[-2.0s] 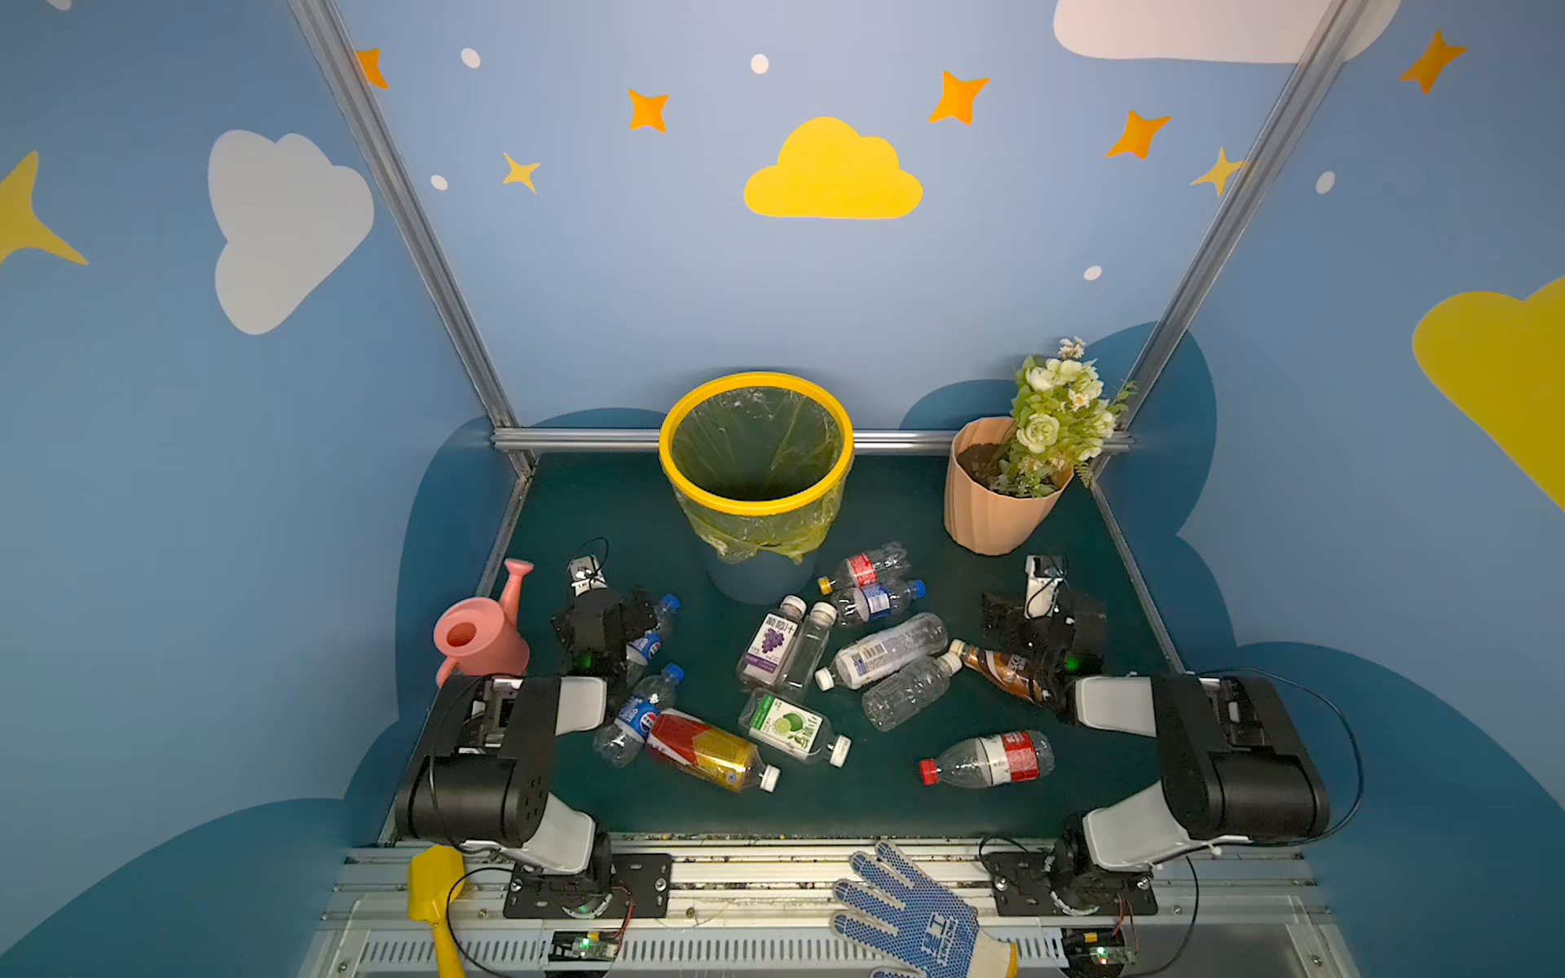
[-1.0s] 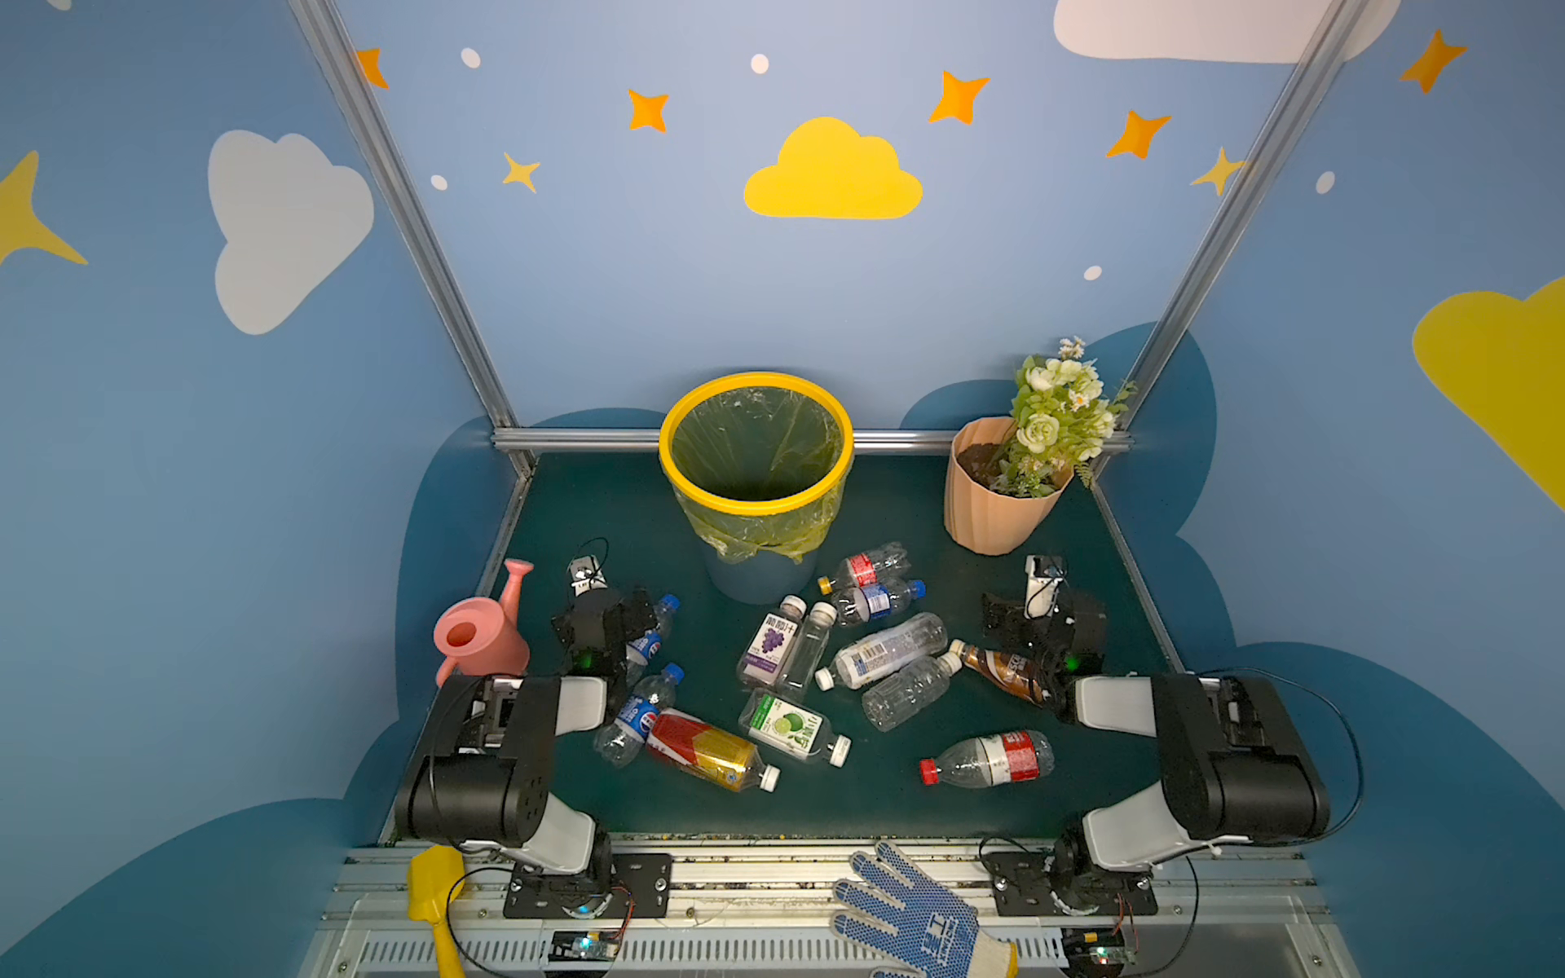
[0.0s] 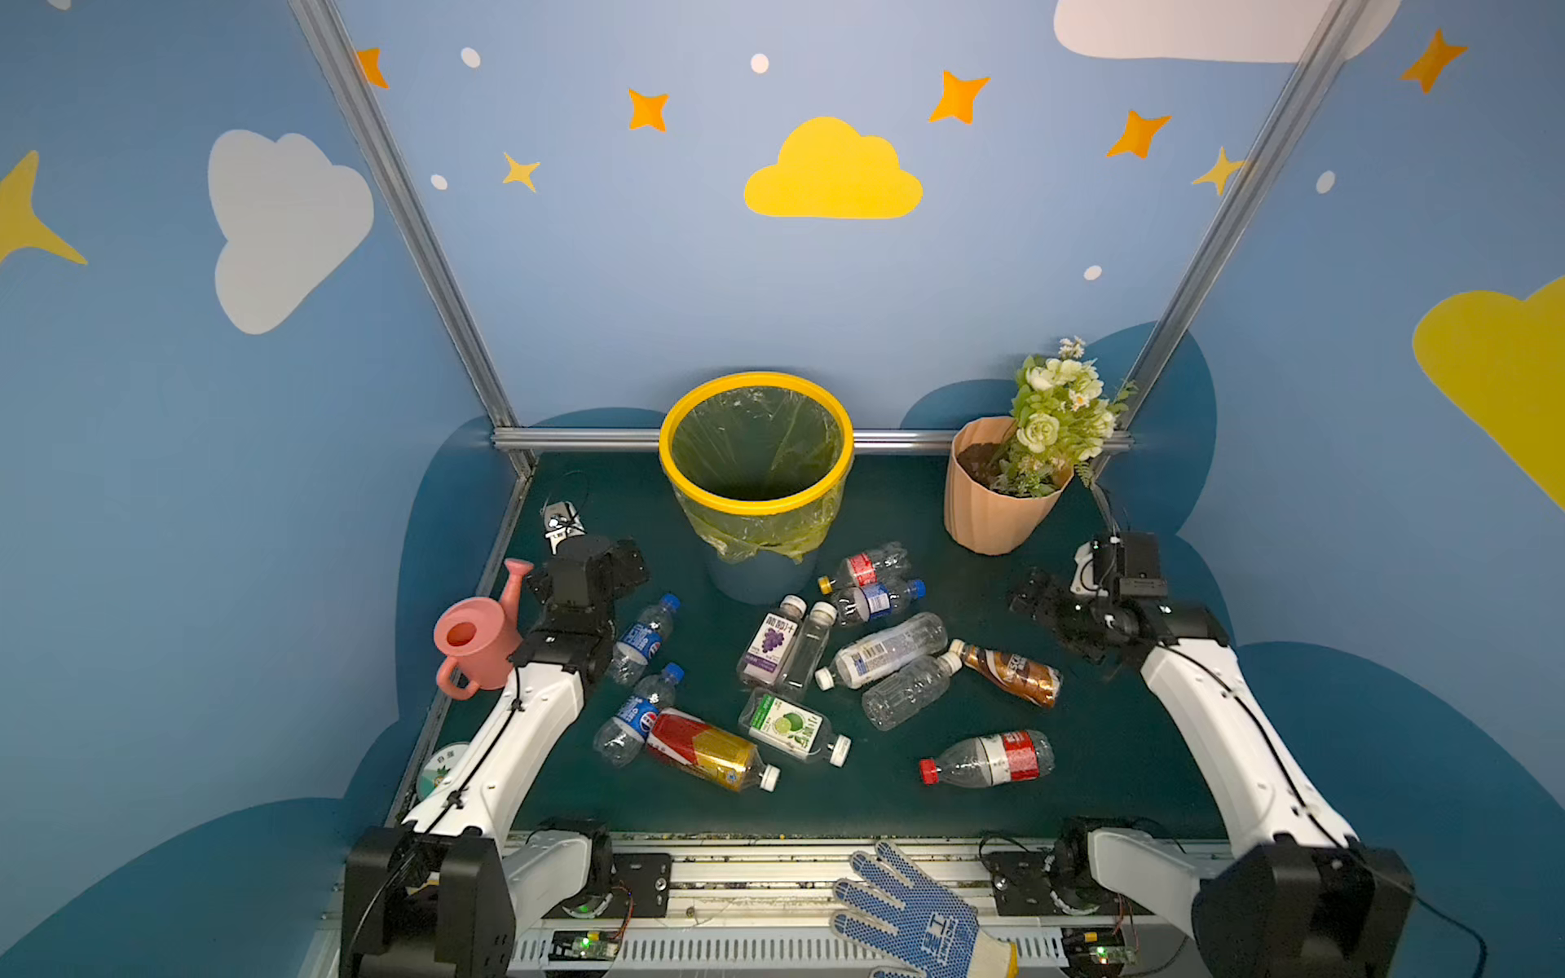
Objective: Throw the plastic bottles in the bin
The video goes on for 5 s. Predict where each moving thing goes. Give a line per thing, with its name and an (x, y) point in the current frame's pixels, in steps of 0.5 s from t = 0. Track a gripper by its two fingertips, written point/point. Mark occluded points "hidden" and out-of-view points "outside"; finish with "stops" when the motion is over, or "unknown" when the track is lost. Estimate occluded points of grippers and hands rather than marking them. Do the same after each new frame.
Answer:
clear bottle with red cap and red label: (990, 760) (990, 760) (990, 760) (990, 760) (988, 770) (993, 778) (1014, 704) (1059, 543) (1010, 345) (770, 474) hidden
left gripper: (538, 565)/(633, 543) (547, 561)/(647, 539) (550, 563)/(650, 541) (553, 565)/(653, 543) (553, 565)/(655, 545) (553, 565)/(655, 545) (544, 570)/(643, 544) (536, 582)/(629, 553) (523, 594)/(616, 577) (521, 604)/(616, 584) (516, 615)/(614, 596)
right gripper: (1015, 589)/(1076, 633) (1016, 642)/(1069, 710) (1008, 680)/(1055, 754) (1000, 719)/(1042, 797) (992, 728)/(1032, 799) (995, 738)/(1032, 792) (1013, 675)/(1046, 723) (1042, 531)/(1066, 572) (985, 330)/(1010, 386) (780, 384)/(805, 423) (883, 379)/(915, 437)

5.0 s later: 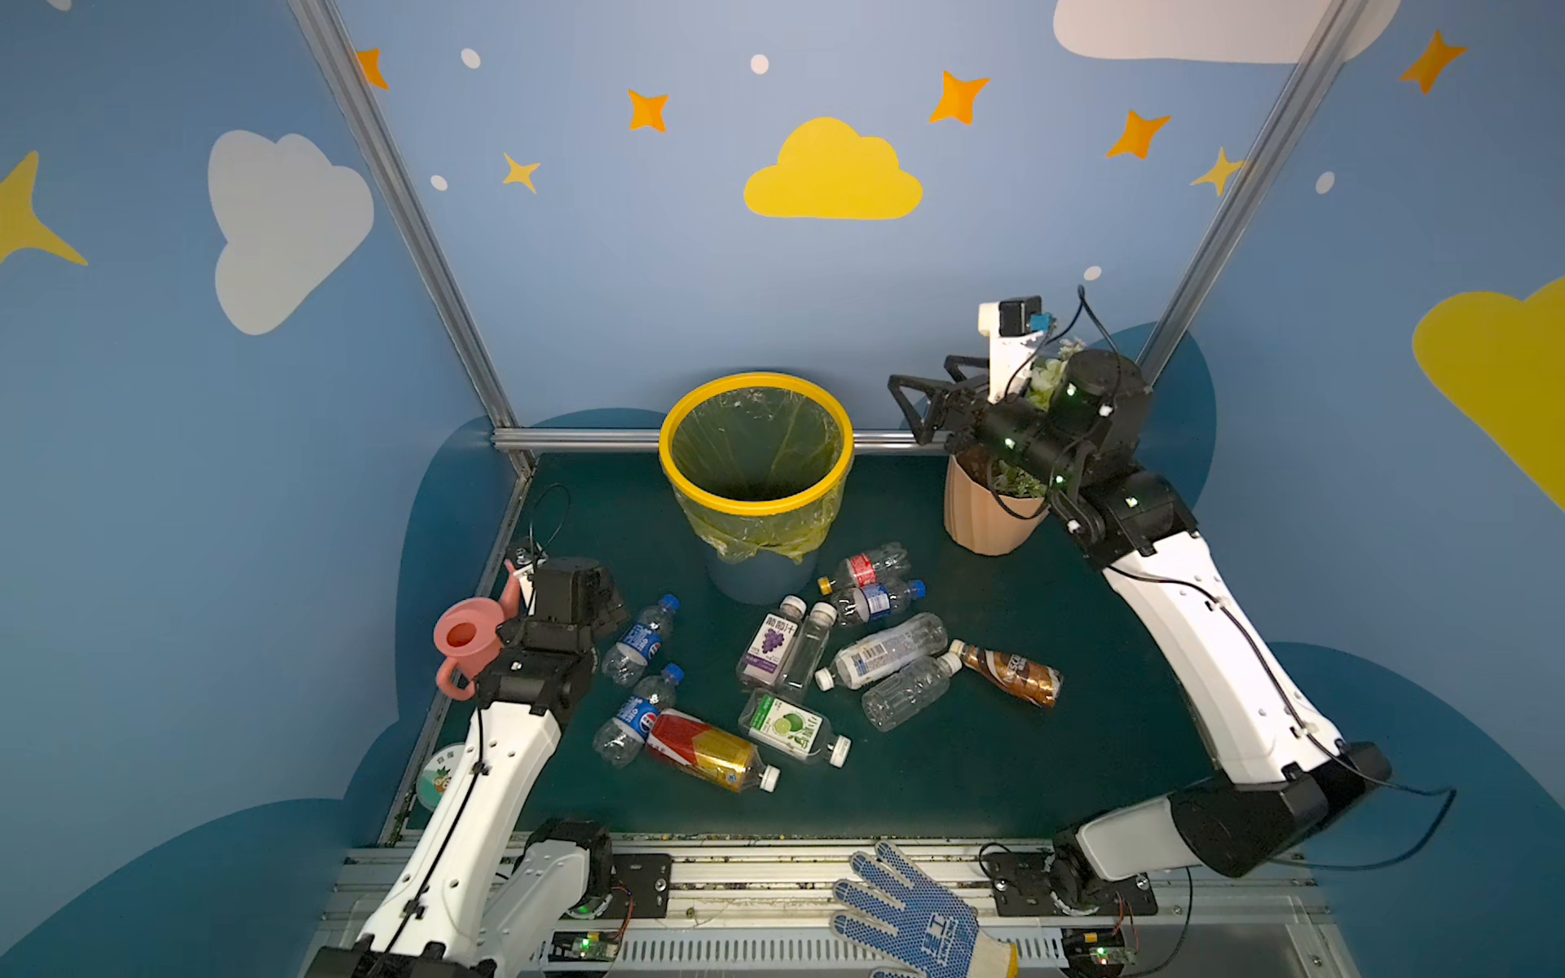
bottle with red and gold label: (709, 751) (709, 751) (709, 751) (709, 751) (709, 752) (709, 759) (707, 761) (708, 727) (690, 624) (685, 456) (753, 413)
left gripper: (516, 616)/(614, 597) (574, 625)/(659, 612) (607, 689)/(676, 662) (643, 761)/(698, 711) (661, 790)/(702, 729) (668, 794)/(704, 732) (673, 785)/(701, 736) (679, 753)/(709, 703) (659, 650)/(706, 607) (651, 478)/(719, 451) (732, 404)/(790, 373)
right gripper: (890, 379)/(922, 438) (940, 480)/(959, 530) (967, 513)/(989, 558) (988, 533)/(1010, 575) (1012, 551)/(1031, 595) (1030, 555)/(1045, 604) stops

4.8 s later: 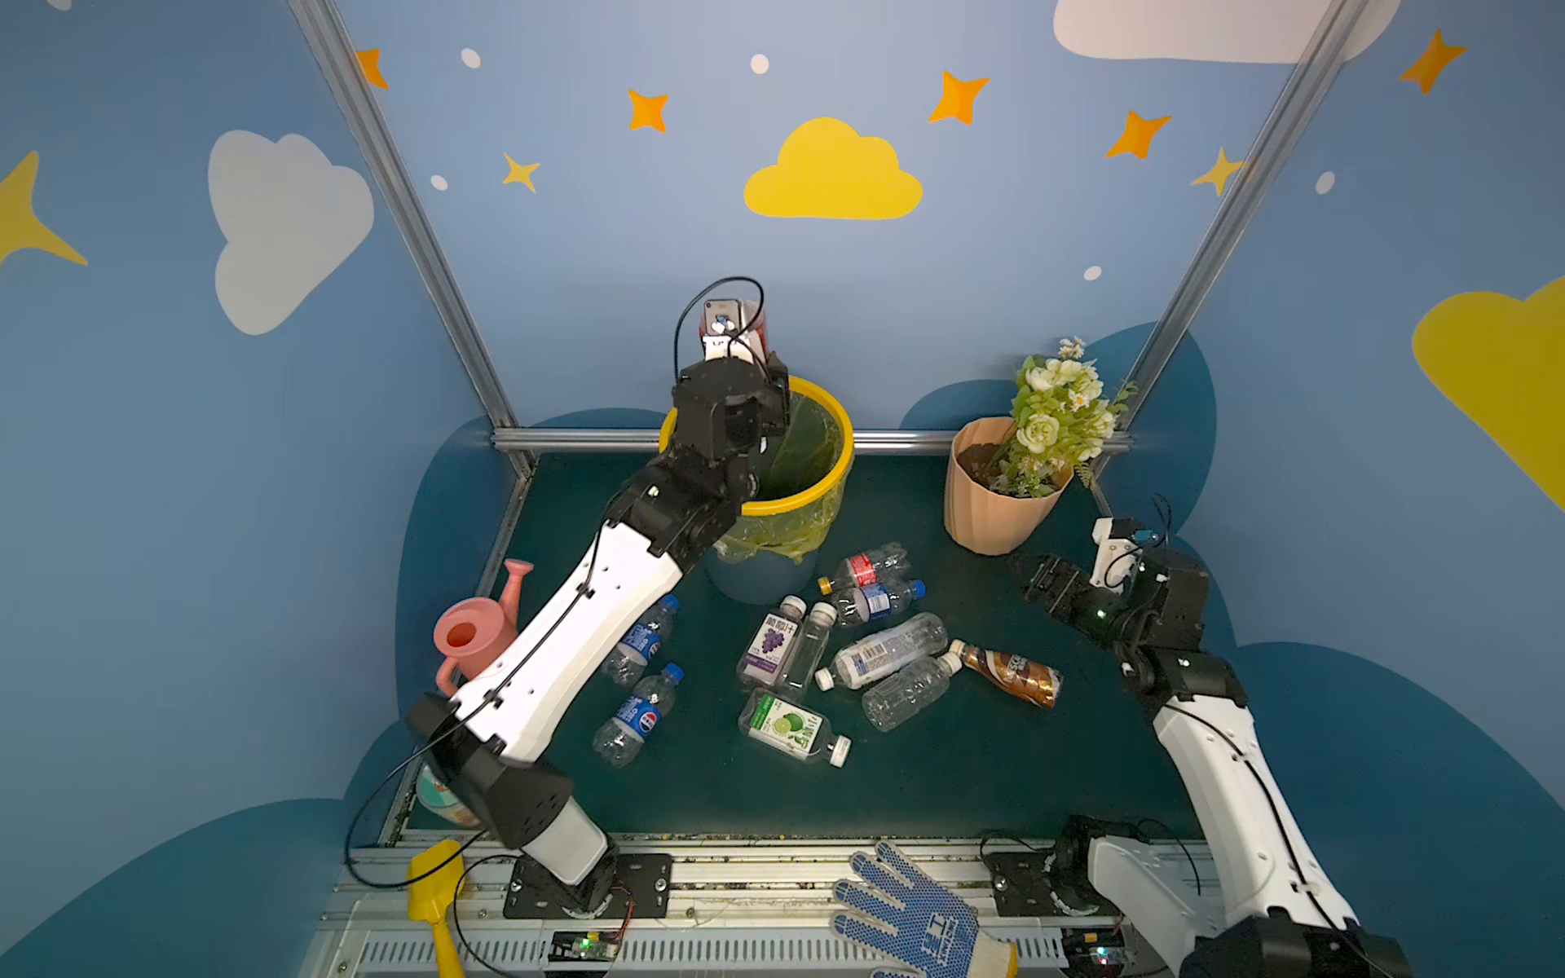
bottle with red and gold label: (746, 374) (768, 491) stops
clear bottle with green lime label: (792, 726) (792, 726) (792, 726) (792, 726) (792, 726) (792, 726) (791, 728) (790, 735) (774, 703) (841, 544) (864, 383)
left gripper: (719, 389)/(782, 369) (758, 435)/(805, 381) (631, 496)/(685, 467) (556, 540)/(624, 507) (517, 565)/(592, 529) (504, 576)/(580, 538) (493, 584)/(571, 545) (486, 589)/(562, 549) (484, 589)/(562, 552) (512, 599)/(600, 566) (561, 616)/(653, 595)
right gripper: (1032, 562)/(1047, 611) (1032, 565)/(1047, 614) (954, 575)/(971, 619) (845, 636)/(868, 683) (801, 681)/(809, 730) (801, 704)/(790, 752) (801, 708)/(784, 755) (800, 713)/(780, 760) (788, 683)/(770, 729) (842, 540)/(825, 578) (837, 400)/(861, 449)

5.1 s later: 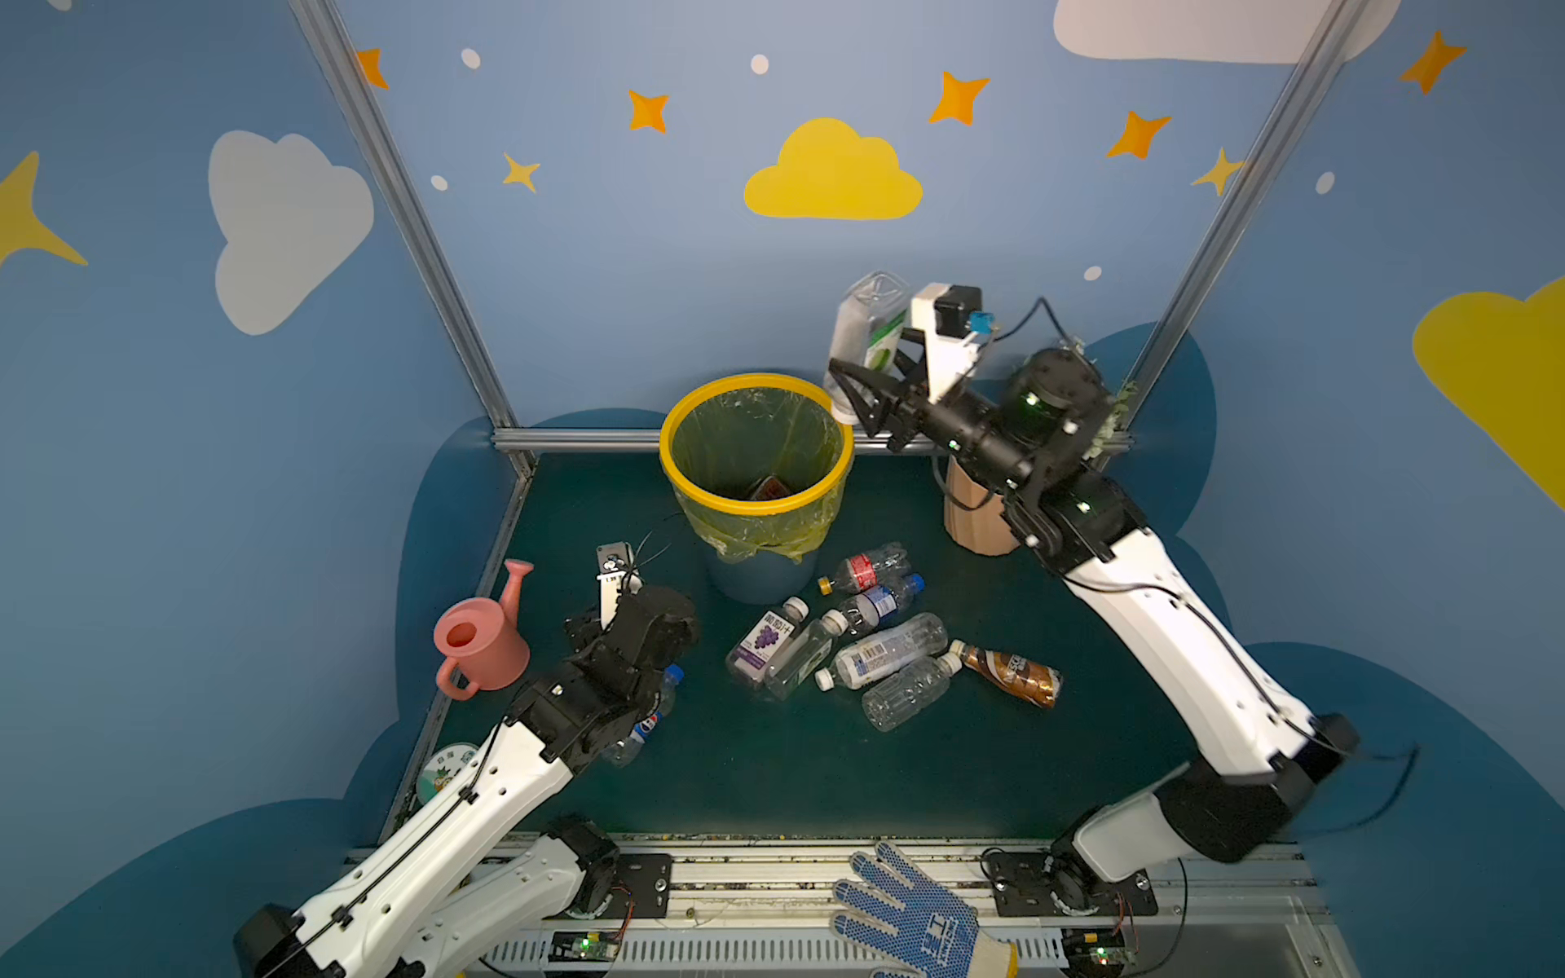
clear bottle with green lime label: (866, 342) (765, 496) stops
clear square bottle with white cap: (802, 655) (802, 655) (802, 655) (802, 655) (802, 655) (802, 655) (802, 655) (802, 655) (802, 655) (803, 593) (798, 518)
left gripper: (575, 621)/(668, 604) (591, 615)/(686, 614) (652, 608)/(743, 633) (731, 607)/(806, 663) (787, 624)/(836, 675) (785, 632)/(829, 680) (783, 639)/(823, 684) (784, 643)/(820, 681) (785, 648)/(817, 677) (781, 590)/(818, 616) (768, 523)/(812, 547)
right gripper: (831, 364)/(868, 418) (801, 402)/(835, 447) (911, 413)/(942, 474) (949, 514)/(966, 558) (962, 540)/(981, 584) (974, 539)/(992, 583) (983, 538)/(1000, 582) stops

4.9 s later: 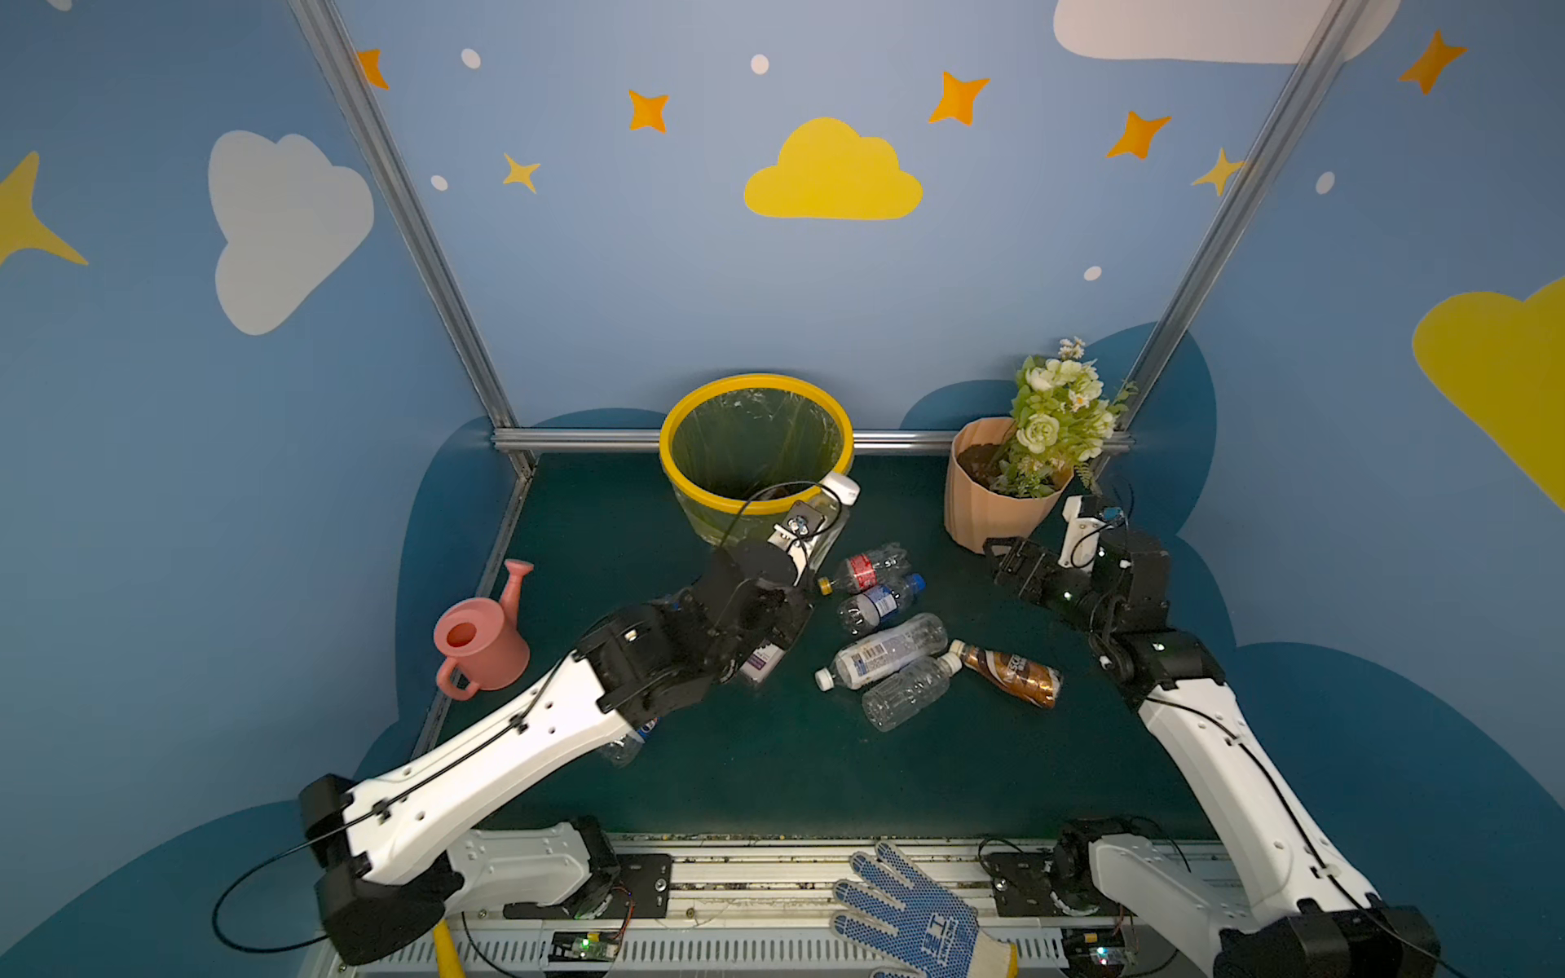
clear square bottle with white cap: (805, 543) (770, 417) (780, 473) (785, 501) stops
bottle with purple grape label: (765, 643) (765, 643) (765, 643) (765, 643) (765, 643) (765, 643) (765, 643) (768, 645) (773, 665) (771, 686) (769, 694)
left gripper: (778, 543)/(819, 567) (732, 444)/(782, 464) (737, 456)/(785, 474) (709, 498)/(782, 530) (692, 571)/(776, 614) (712, 625)/(779, 664) (729, 655)/(782, 682) (731, 658)/(787, 685) (736, 677)/(785, 709) (738, 702)/(790, 727) (740, 703)/(792, 728)

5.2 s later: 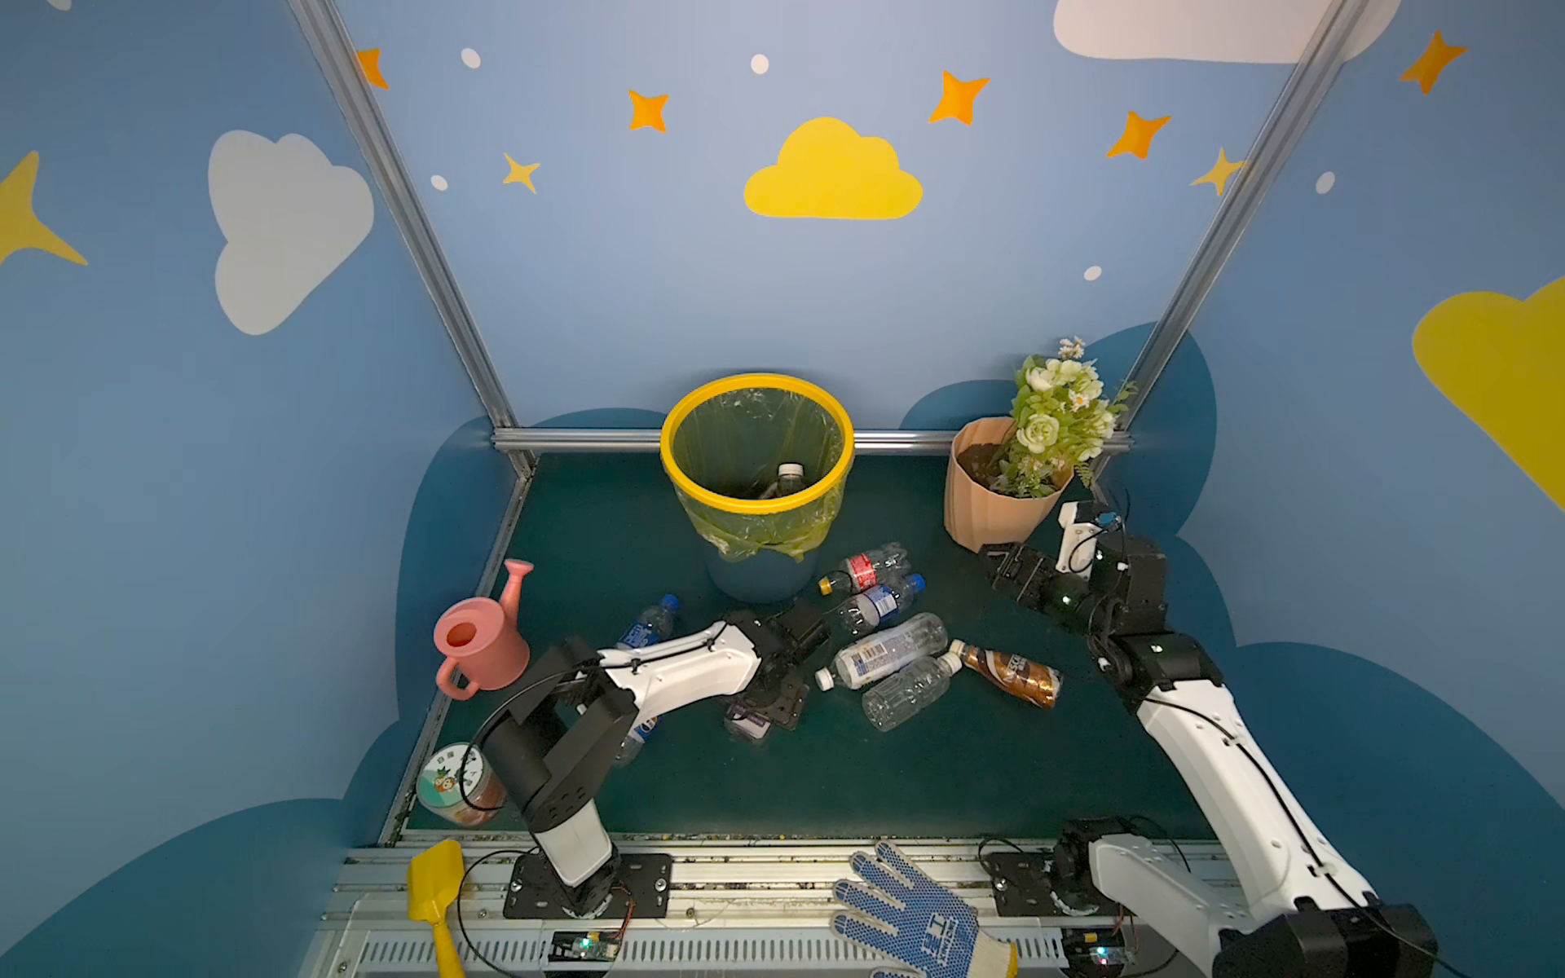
bottle with purple grape label: (768, 694) (777, 675) (795, 626) (760, 518) (766, 475) (751, 496) stops
left gripper: (741, 697)/(792, 724) (751, 680)/(799, 699) (765, 631)/(814, 650) (726, 535)/(782, 557) (737, 478)/(796, 489) (717, 461)/(778, 482) (701, 512)/(775, 531) (786, 572)/(842, 616) (845, 602)/(882, 643) (875, 620)/(904, 657) (873, 633)/(897, 667)
right gripper: (983, 548)/(1000, 589) (983, 548)/(1000, 589) (983, 548)/(1000, 589) (983, 548)/(1000, 589) (988, 548)/(1005, 591) (992, 548)/(1009, 591) (984, 548)/(1001, 590) (999, 553)/(1013, 595) (1032, 563)/(1045, 607) (1048, 575)/(1061, 620) (1056, 582)/(1071, 628)

